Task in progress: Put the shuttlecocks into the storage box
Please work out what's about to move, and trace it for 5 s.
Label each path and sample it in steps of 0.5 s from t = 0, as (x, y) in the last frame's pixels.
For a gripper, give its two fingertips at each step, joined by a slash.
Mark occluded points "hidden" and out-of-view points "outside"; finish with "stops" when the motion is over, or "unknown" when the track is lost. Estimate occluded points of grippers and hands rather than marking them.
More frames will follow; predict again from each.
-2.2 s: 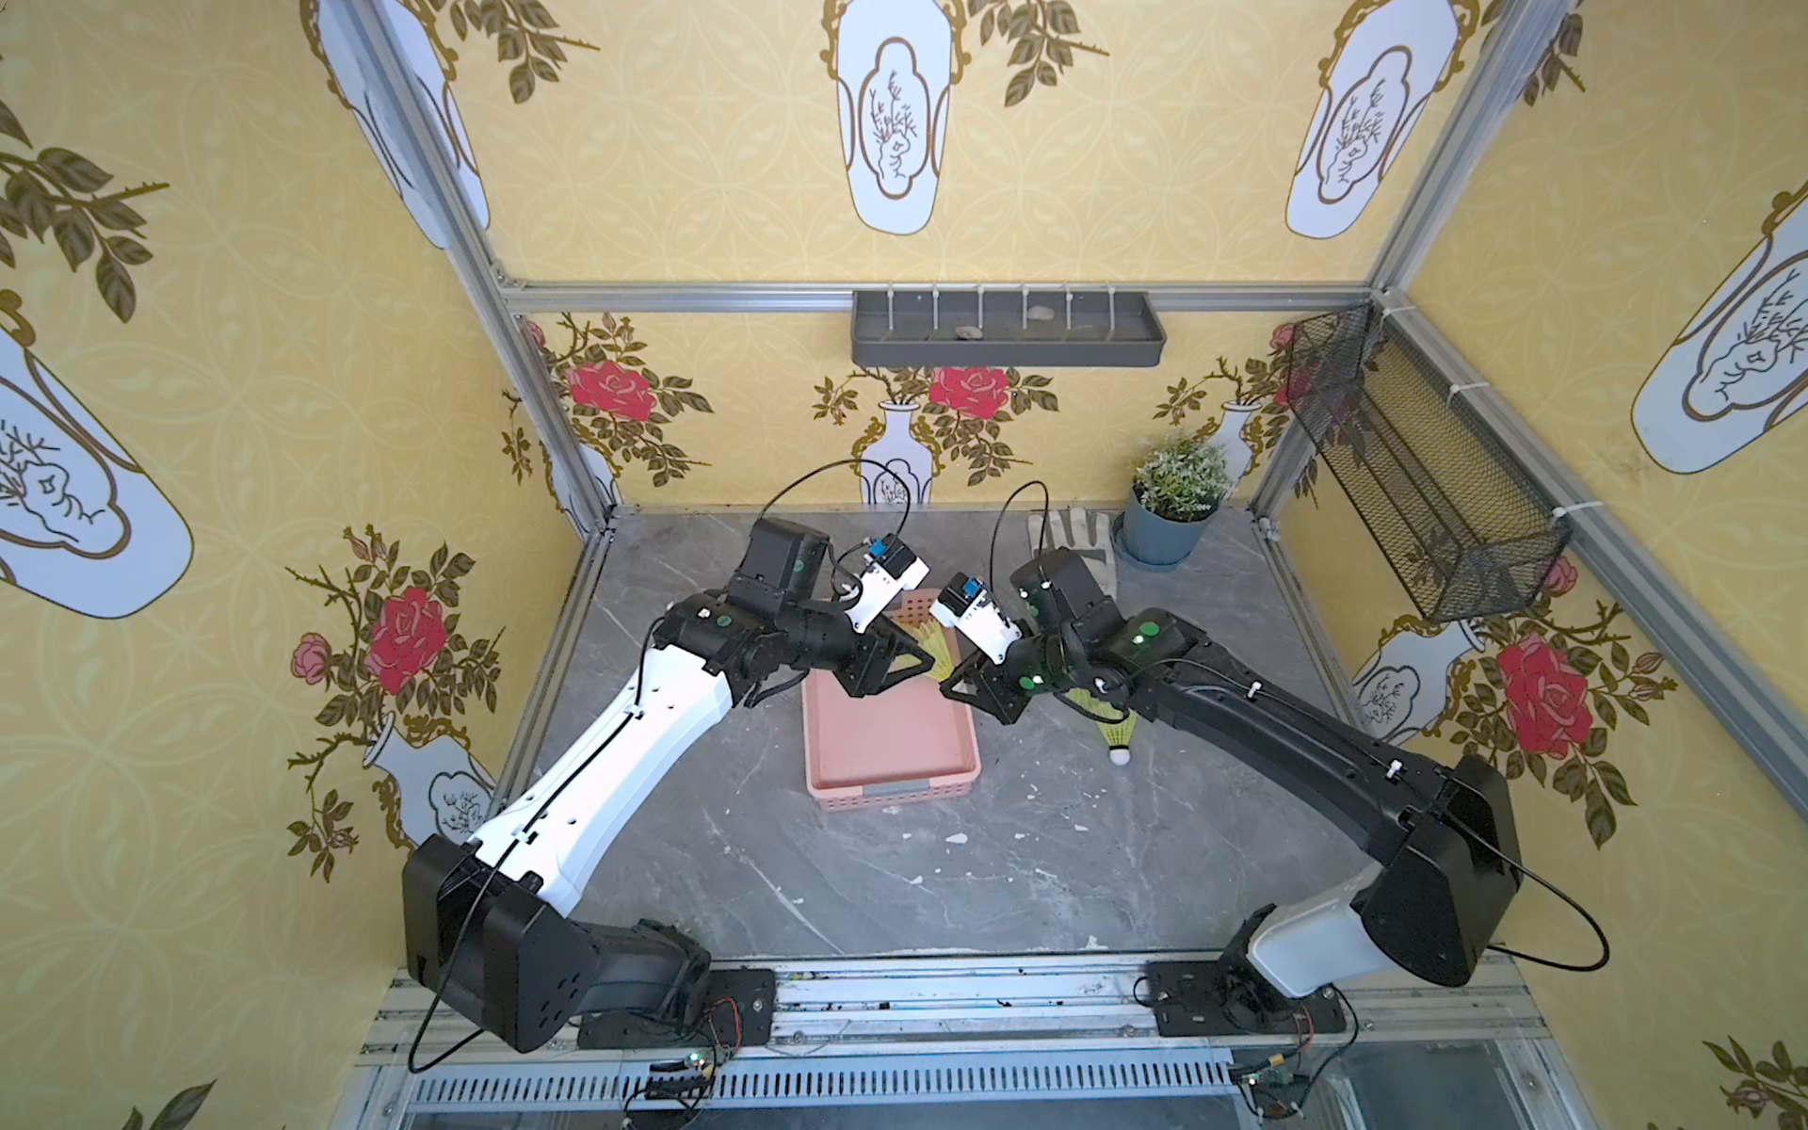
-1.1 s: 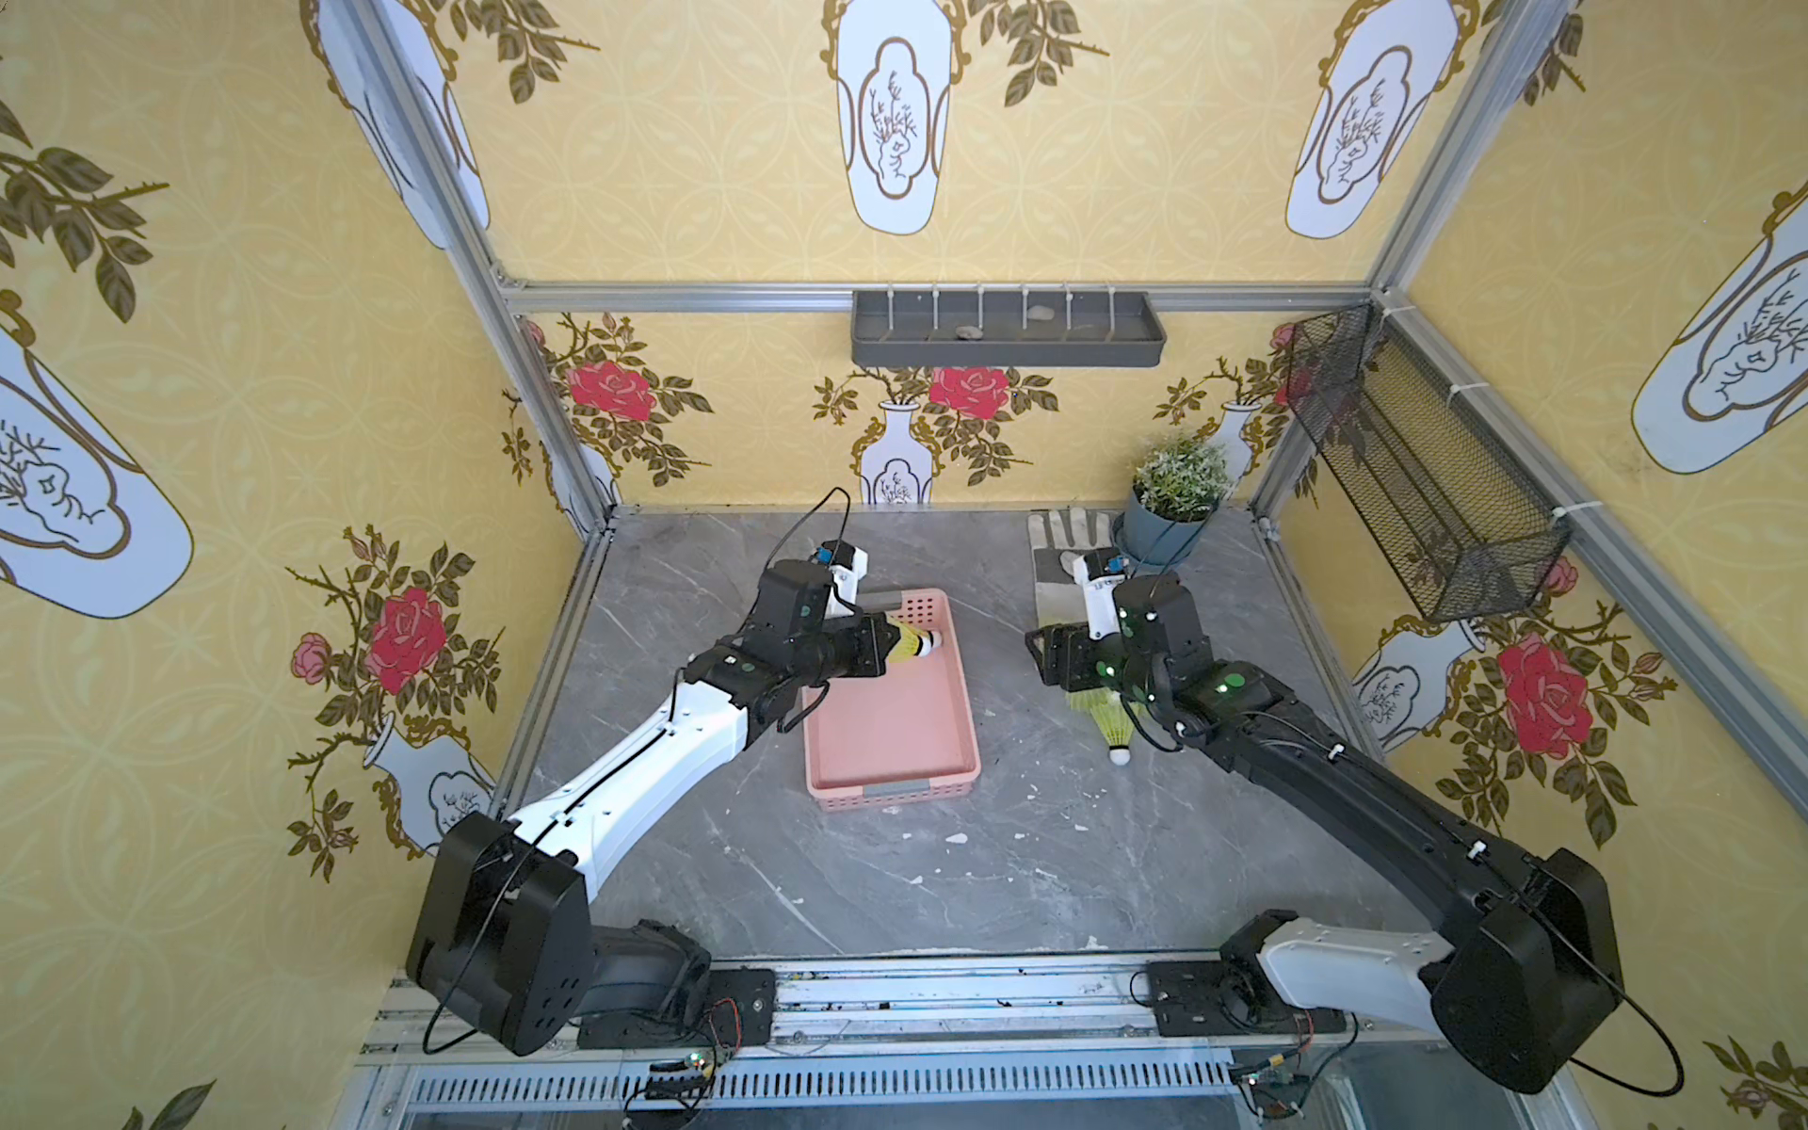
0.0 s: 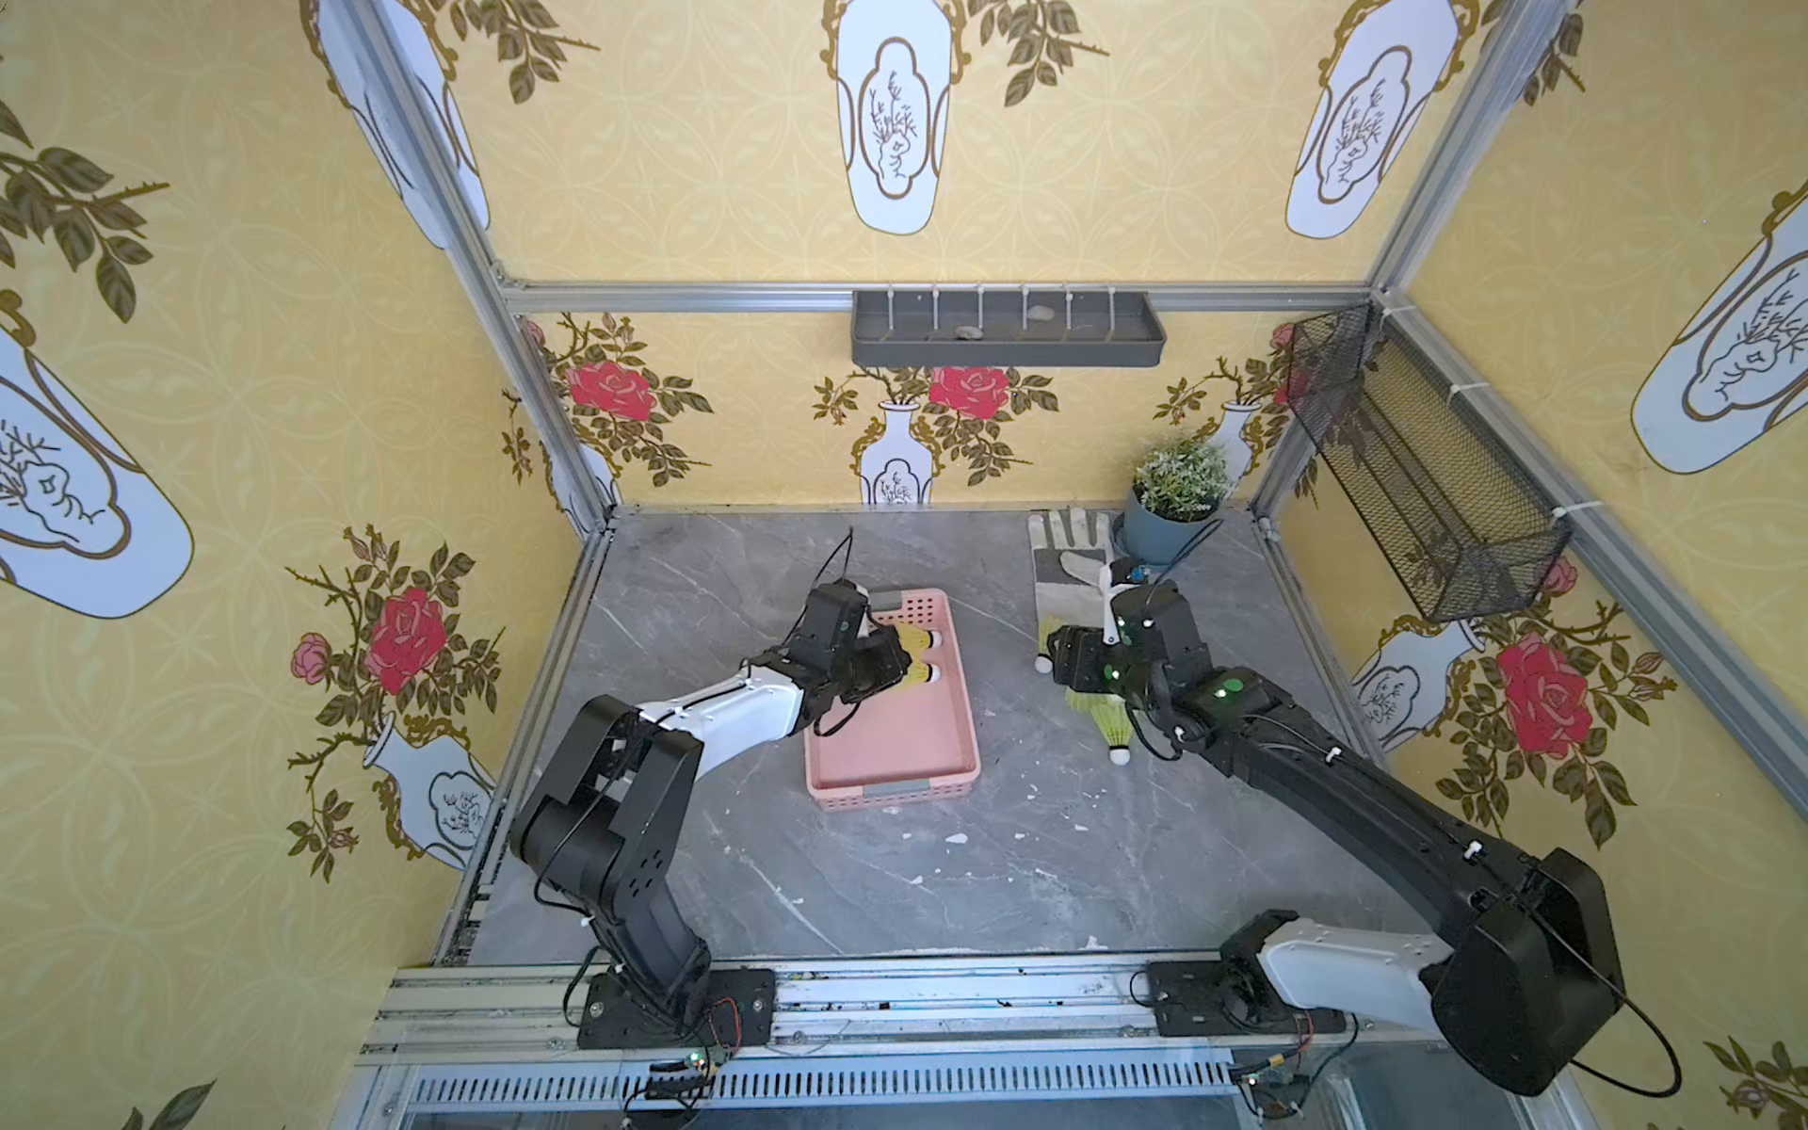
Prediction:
yellow shuttlecock: (1051, 647) (1051, 647) (1051, 647) (1051, 647) (1051, 647) (1051, 647) (1051, 647) (1051, 647) hidden hidden (1009, 623)
robot's left gripper: (908, 659)/(909, 659) (914, 661)/(915, 661) (914, 662)/(917, 660) (899, 658)/(924, 646) (868, 634)/(908, 621) (803, 627)/(855, 625) (762, 655)/(818, 662) (756, 656)/(814, 663) (755, 657)/(813, 664) (757, 659)/(814, 666) (789, 660)/(841, 671)
robot's right gripper: (1050, 640)/(1102, 643) (1049, 642)/(1101, 646) (1047, 645)/(1098, 648) (1047, 651)/(1098, 654) (1050, 657)/(1101, 661) (1051, 648)/(1101, 654) (1046, 640)/(1079, 647) (1036, 650)/(1062, 657) (1033, 657)/(1059, 665) (1033, 659)/(1048, 664) (1003, 645)/(1019, 644)

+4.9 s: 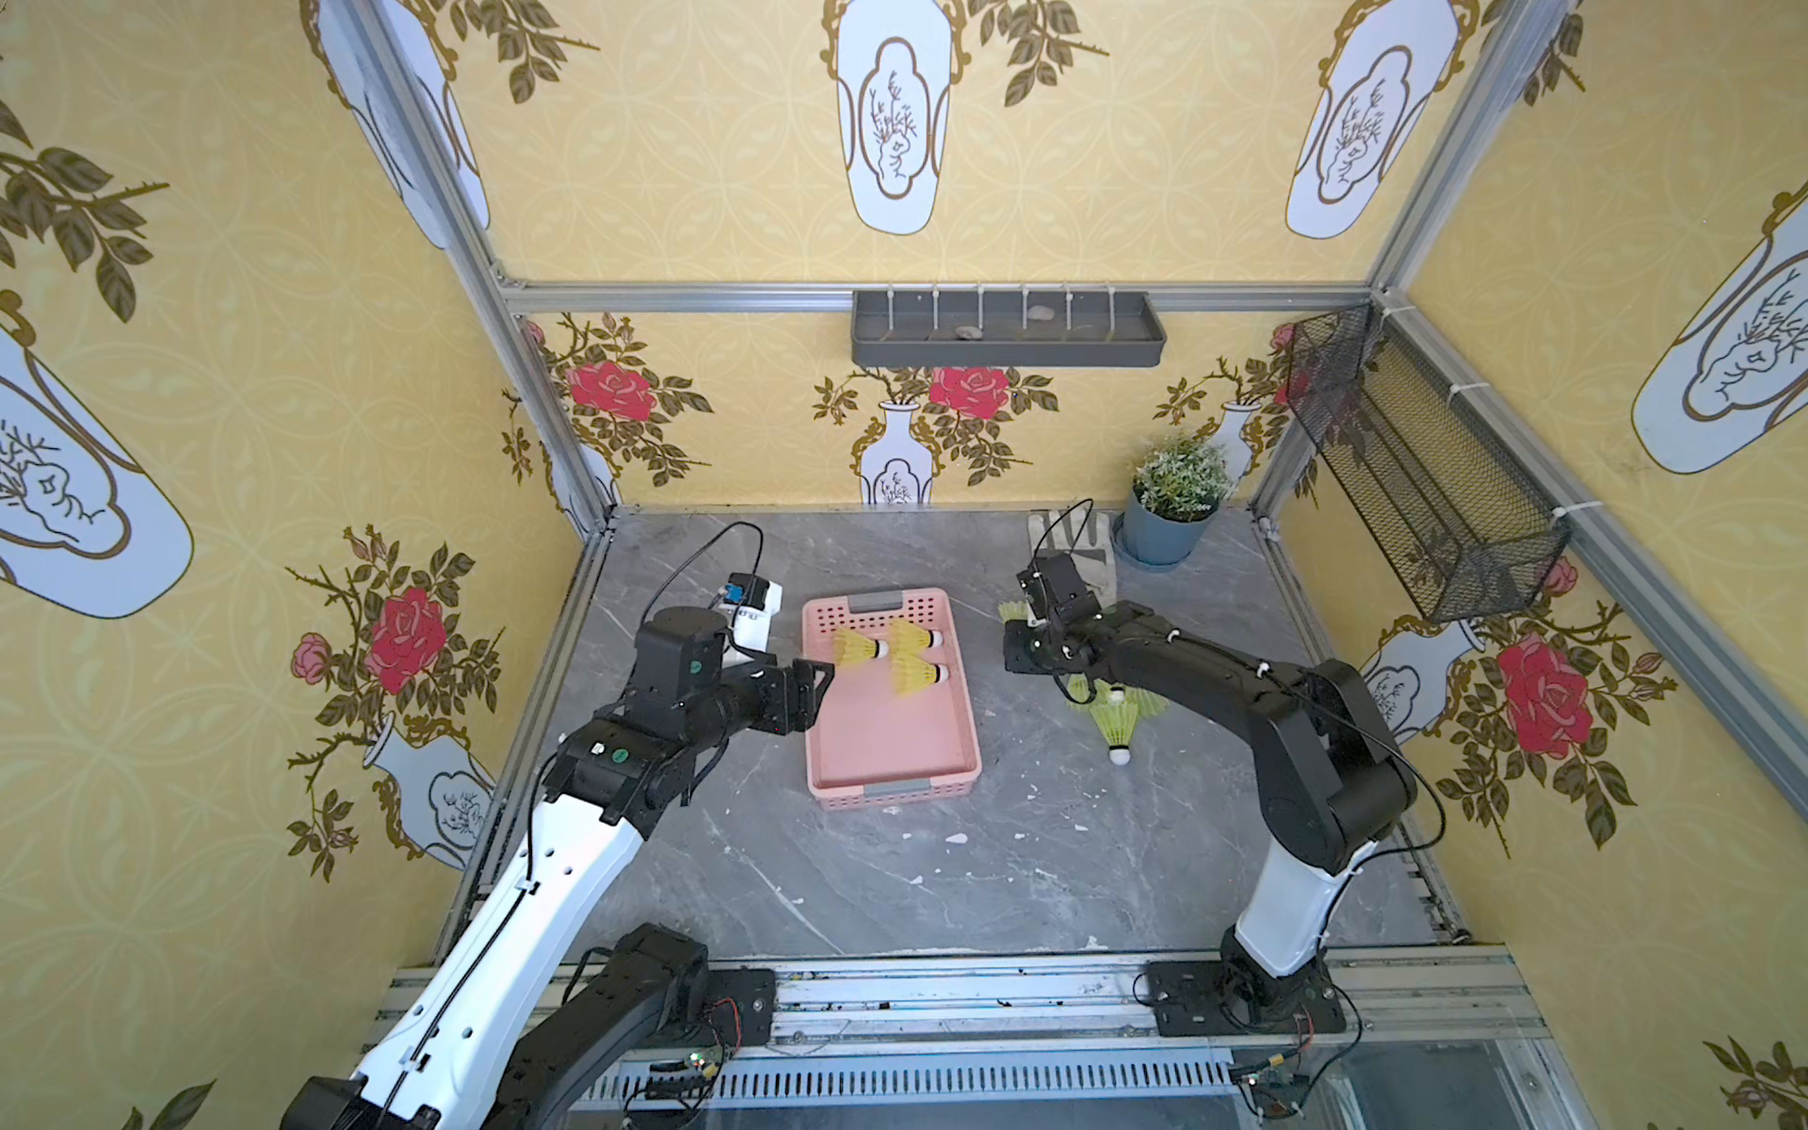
yellow shuttlecock: (1017, 624) (977, 616) (948, 638) (939, 649) (938, 653) (938, 653) (921, 659) (901, 666) (880, 674) stops
robot's left gripper: (778, 660)/(832, 670) (839, 627)/(882, 643) (882, 610)/(910, 632) (896, 614)/(918, 634) (913, 630)/(928, 645) (928, 644)/(929, 645) (912, 635)/(914, 635) (881, 630)/(882, 630) (867, 657)/(868, 657) stops
robot's right gripper: (1011, 649)/(1027, 650) (970, 645)/(983, 638) (949, 668)/(960, 658) (937, 679)/(947, 668) (936, 683)/(946, 672) (936, 684)/(946, 673) (955, 673)/(979, 654) (1006, 632)/(1045, 620) (1030, 627)/(1072, 623) (1033, 631)/(1075, 628) (1043, 636)/(1084, 633)

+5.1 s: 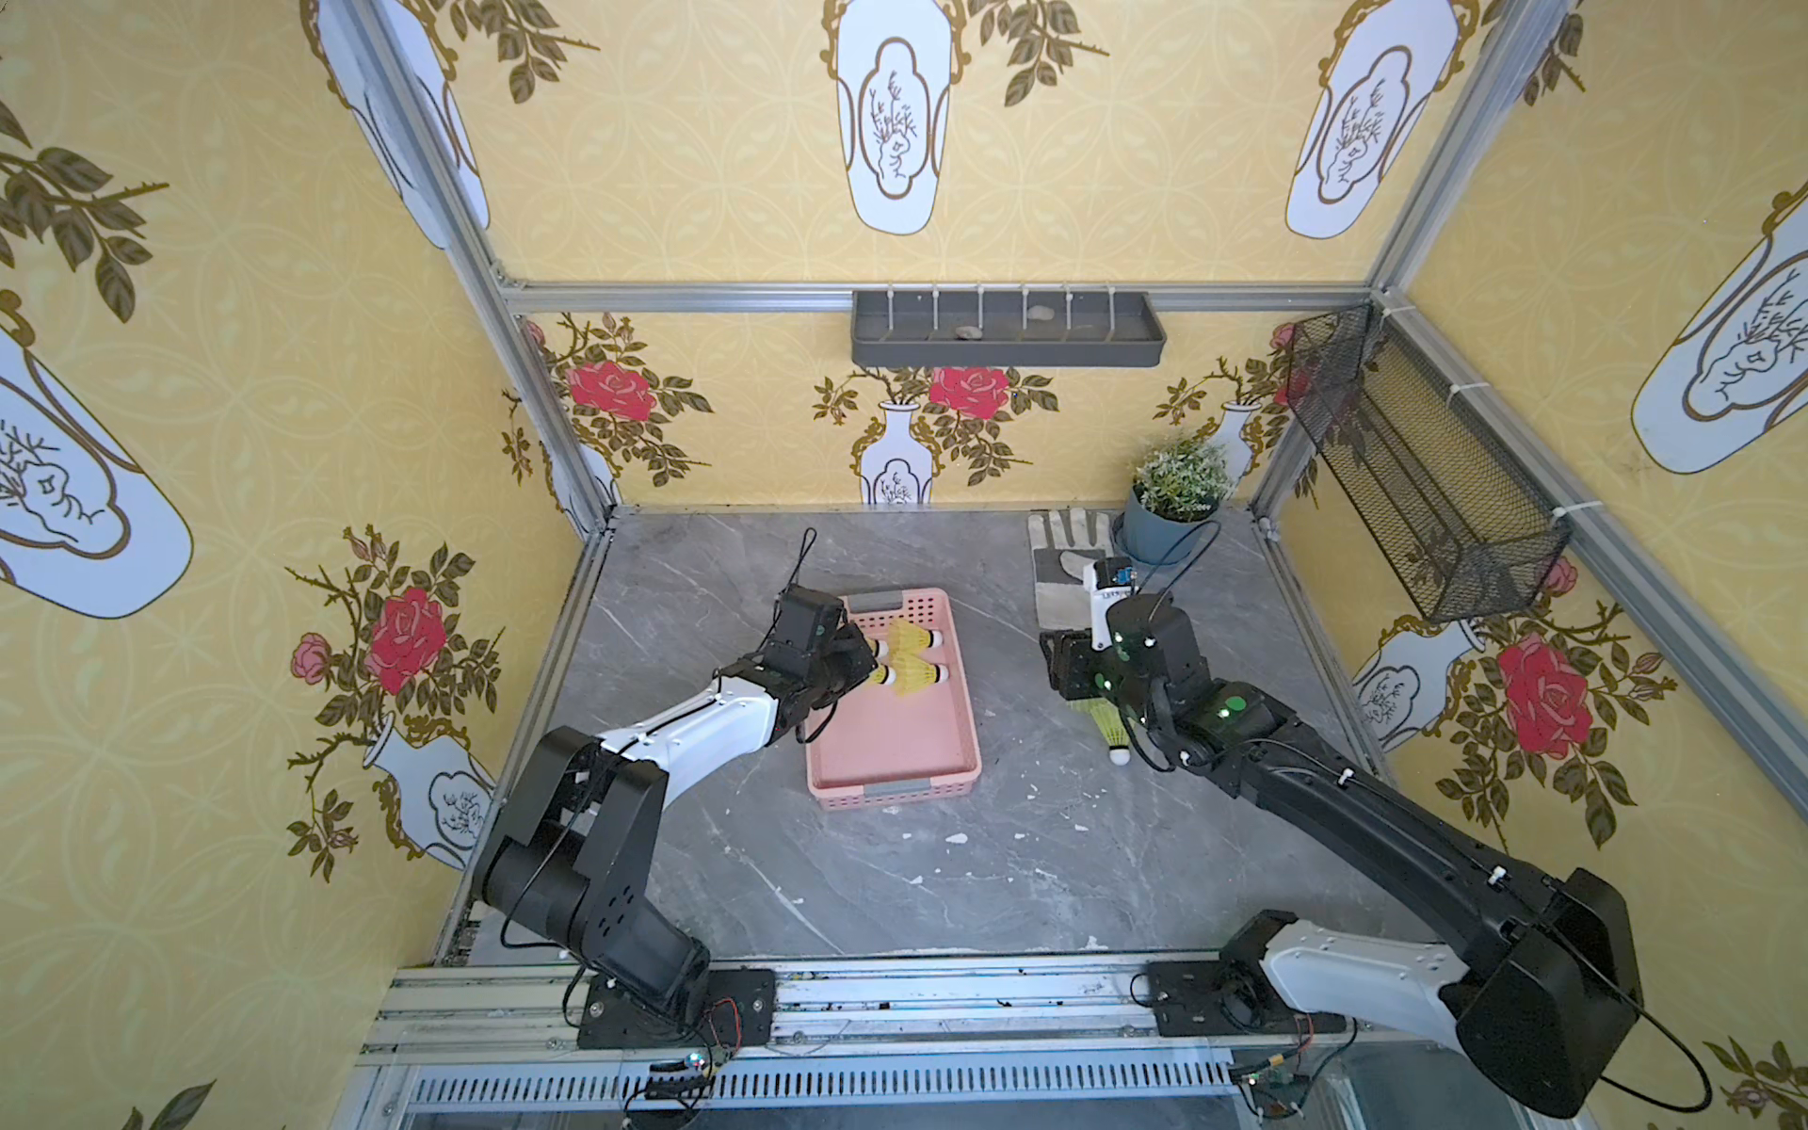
robot's left gripper: (865, 656)/(866, 655) (868, 660)/(869, 659) (868, 665)/(871, 663) (859, 668)/(876, 656) (847, 669)/(873, 653) (829, 651)/(865, 632) (780, 621)/(834, 610) (749, 641)/(808, 646) stops
robot's right gripper: (1044, 637)/(1084, 634) (1044, 639)/(1083, 636) (1041, 641)/(1080, 639) (1041, 642)/(1080, 639) (1041, 642)/(1080, 640) (1048, 642)/(1089, 641) (1073, 664)/(1116, 666) (1101, 720)/(1146, 730) (1114, 742)/(1152, 752) (1109, 745)/(1141, 753) (1110, 746)/(1132, 752)

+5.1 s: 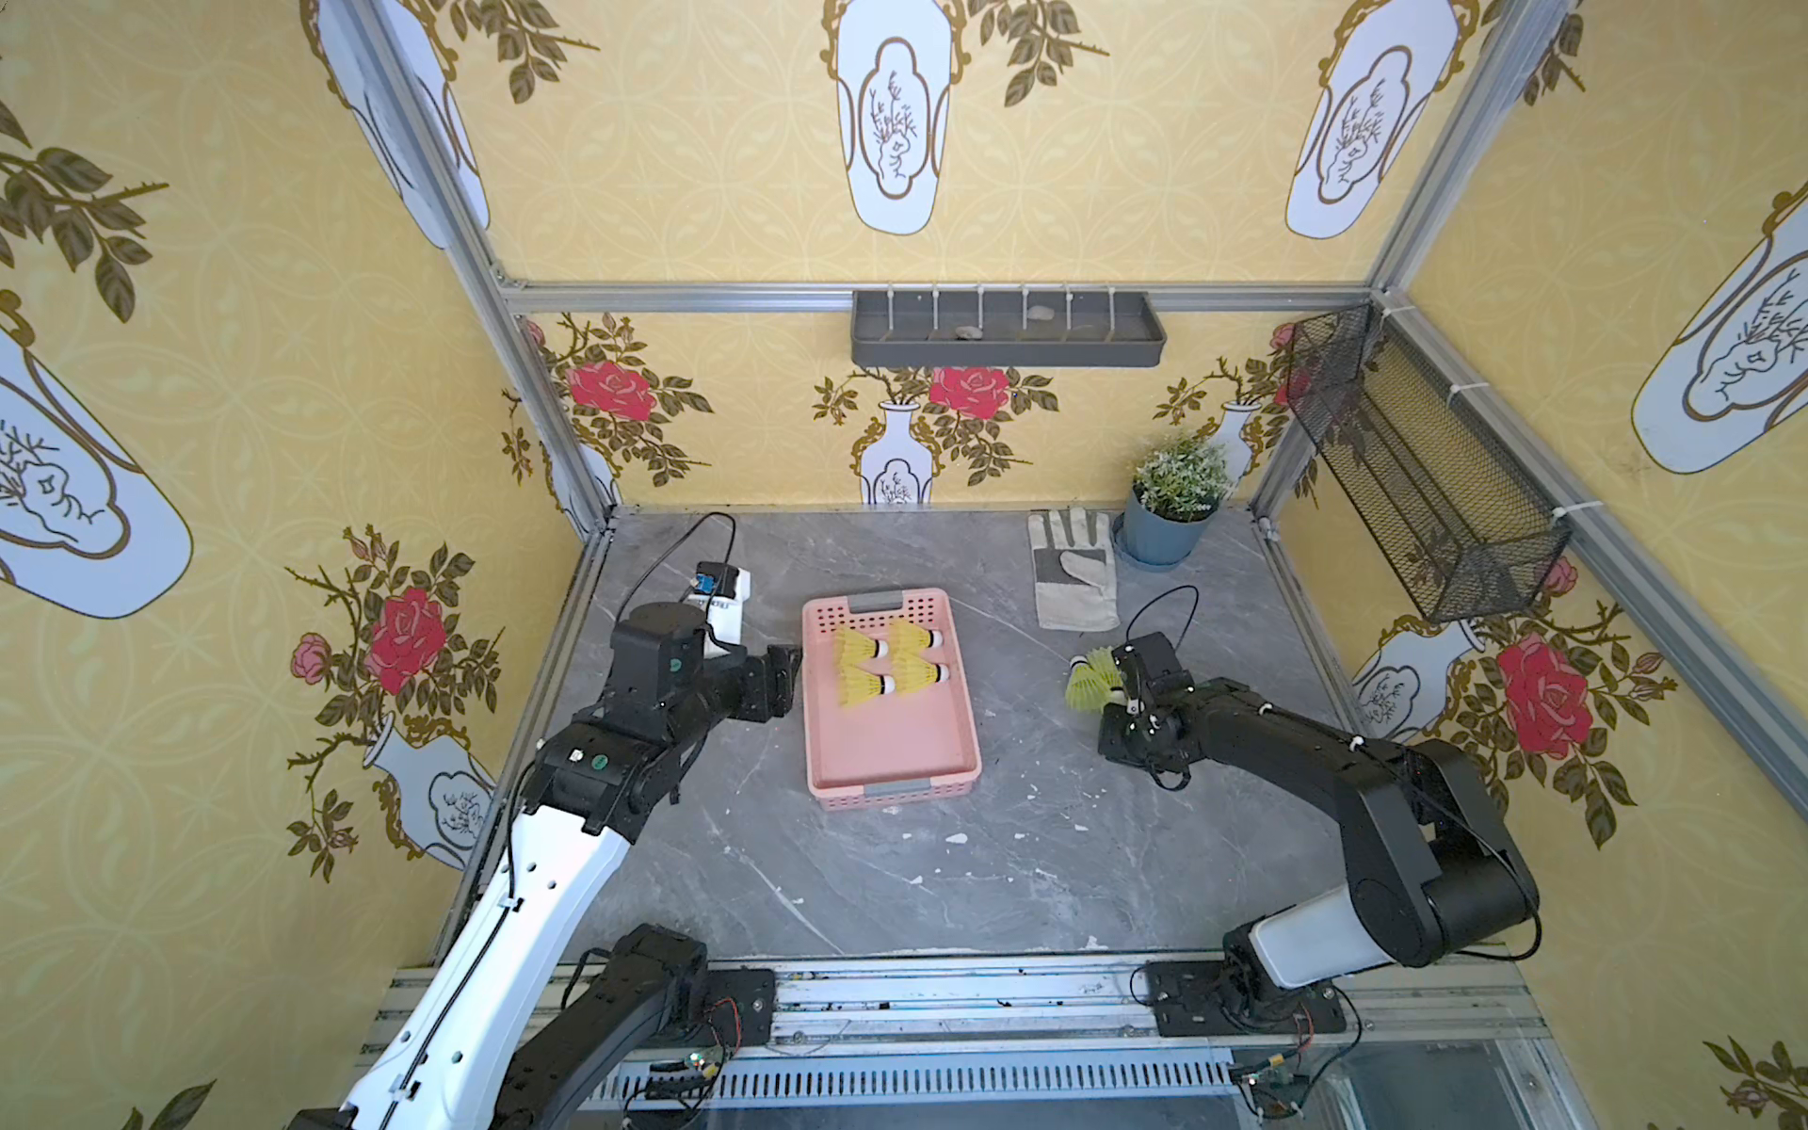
yellow shuttlecock: hidden hidden (985, 665) (936, 668) (929, 670) (921, 671) (915, 676) (912, 687) (910, 699) stops
yellow shuttlecock: (1085, 684) (1055, 651) (1031, 624) (1031, 624) (1031, 624) hidden hidden hidden (1031, 624) stops
robot's left gripper: (740, 644)/(799, 651) (753, 646)/(810, 654) (851, 642)/(885, 656) (913, 640)/(932, 662) (907, 656)/(925, 677) (909, 666)/(918, 676) (905, 666)/(907, 667) (896, 657)/(897, 657) (897, 684)/(898, 683) (904, 694)/(906, 693) (911, 697)/(912, 696)
robot's right gripper: (1111, 746)/(1129, 751) (1065, 718)/(1079, 717) (985, 685)/(997, 678) (939, 698)/(949, 689) (933, 702)/(941, 692) (930, 709)/(937, 699) (936, 710)/(964, 679) (993, 664)/(1038, 647) (1016, 662)/(1063, 652) stops

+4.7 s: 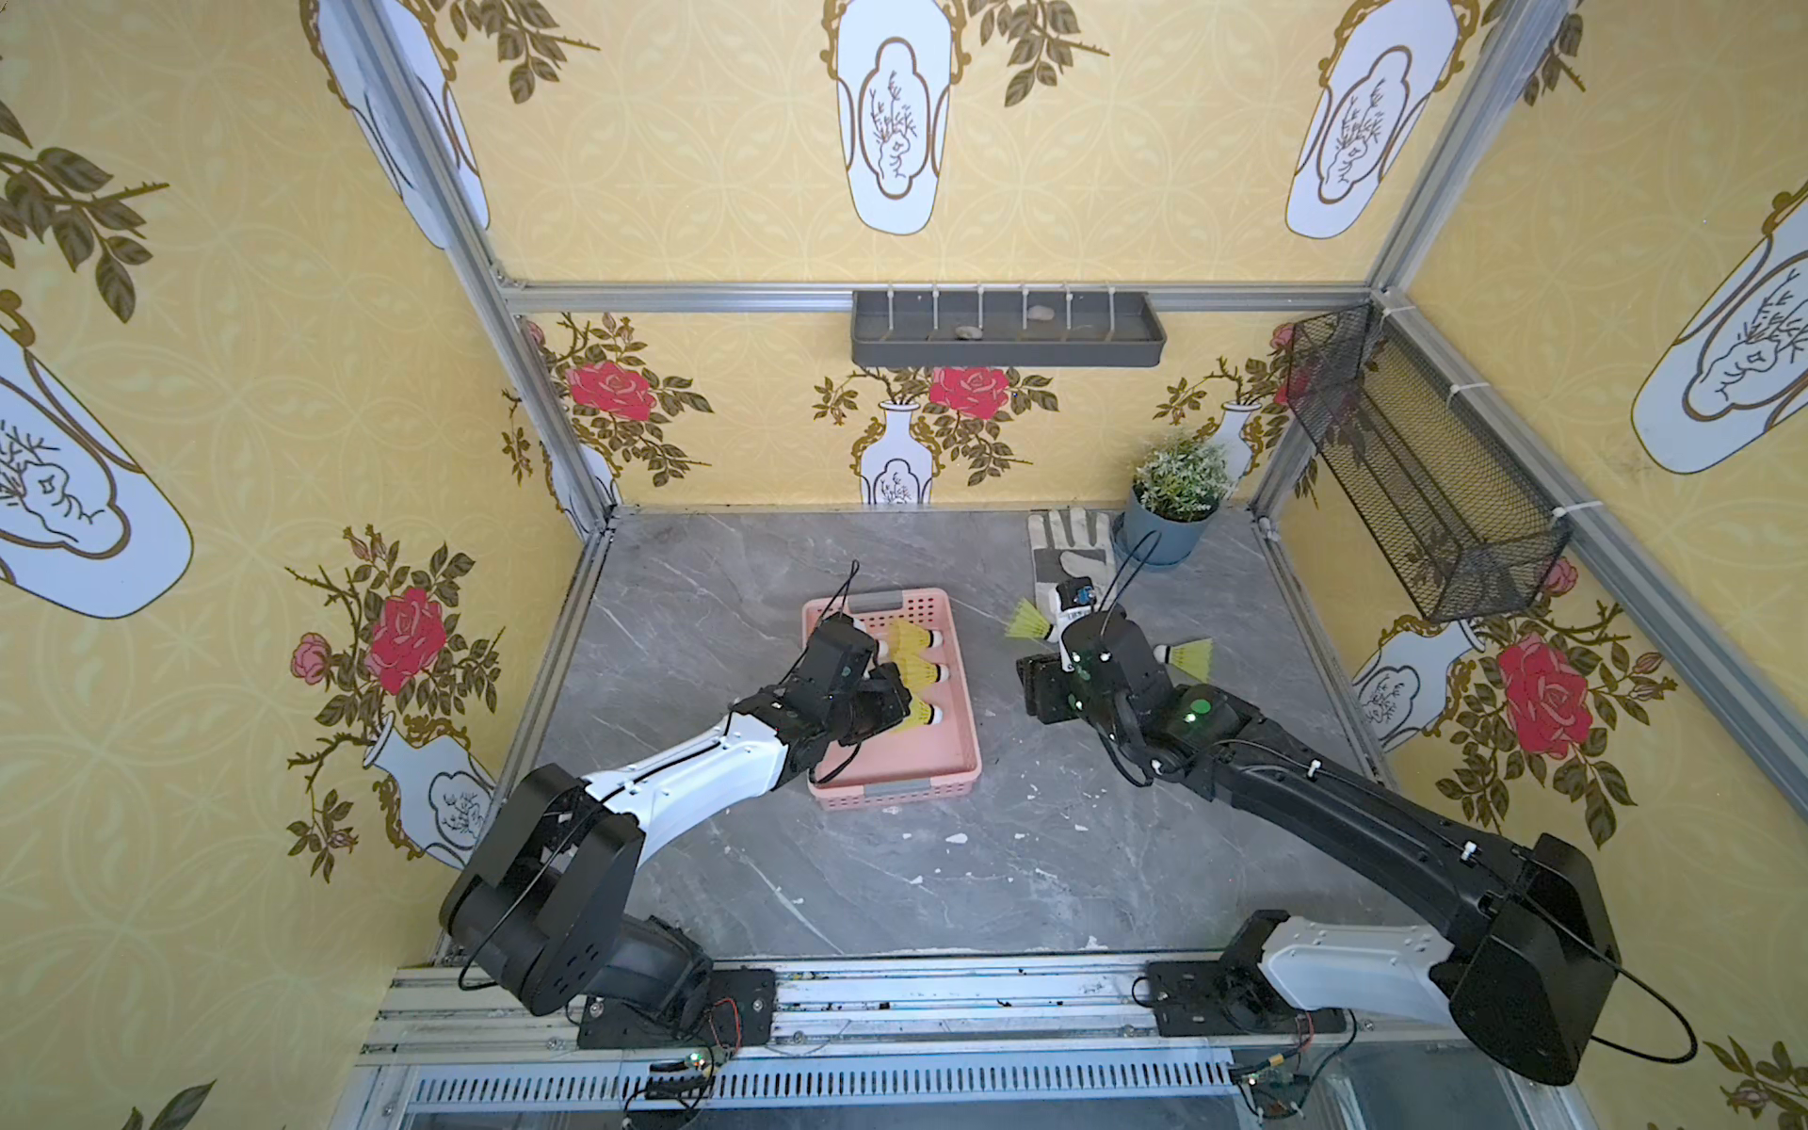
robot's left gripper: (908, 696)/(909, 695) (913, 695)/(914, 695) (916, 695)/(917, 694) (917, 696)/(918, 696) (913, 697)/(922, 692) (898, 691)/(926, 677) (855, 656)/(897, 646) (779, 645)/(831, 647) (769, 656)/(820, 663) stops
robot's right gripper: (1020, 664)/(1068, 656) (1024, 667)/(1071, 658) (1026, 667)/(1073, 659) (1022, 670)/(1069, 662) (1022, 669)/(1068, 661) (1030, 670)/(1077, 664) (1071, 677)/(1115, 679) (1105, 684)/(1145, 692) (1103, 690)/(1136, 698) (1102, 680)/(1132, 688) (1097, 680)/(1121, 687)

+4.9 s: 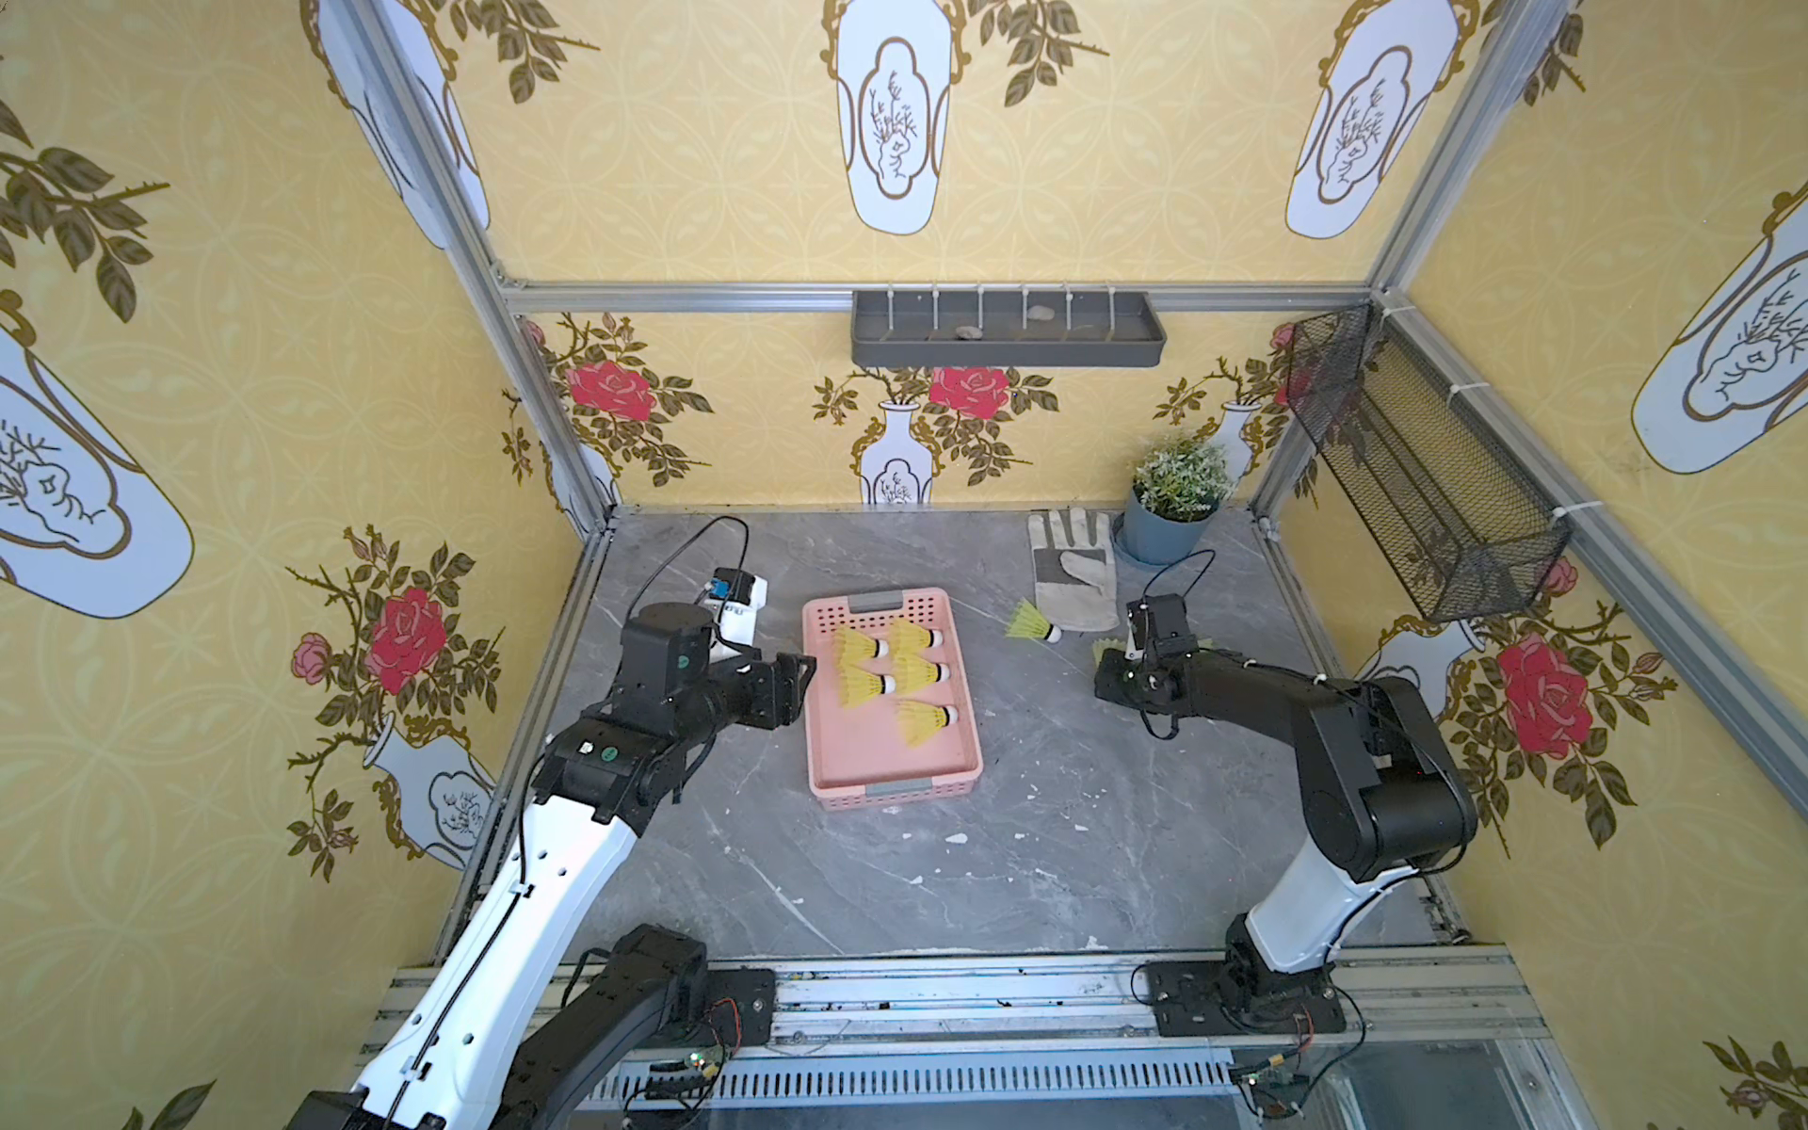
yellow shuttlecock: (1107, 667) (1091, 659) (1048, 638) (960, 641) (932, 670) (927, 678) (929, 678) (929, 678) (929, 678) (899, 686) (879, 698)
robot's left gripper: (763, 655)/(814, 663) (764, 656)/(814, 664) (776, 660)/(824, 668) (799, 658)/(843, 668) (853, 646)/(884, 660) (889, 646)/(909, 661) (906, 651)/(923, 665) (922, 666)/(929, 672) (925, 670)/(926, 671) (892, 660)/(893, 660) (862, 682)/(863, 681)
robot's right gripper: (1098, 678)/(1124, 686) (1091, 678)/(1106, 682) (1035, 654)/(1049, 651) (958, 665)/(970, 657) (936, 696)/(946, 686) (931, 705)/(940, 695) (930, 709)/(939, 699) (932, 710)/(940, 699) (934, 709)/(946, 694) (967, 679)/(1003, 656) (1002, 661)/(1044, 645)

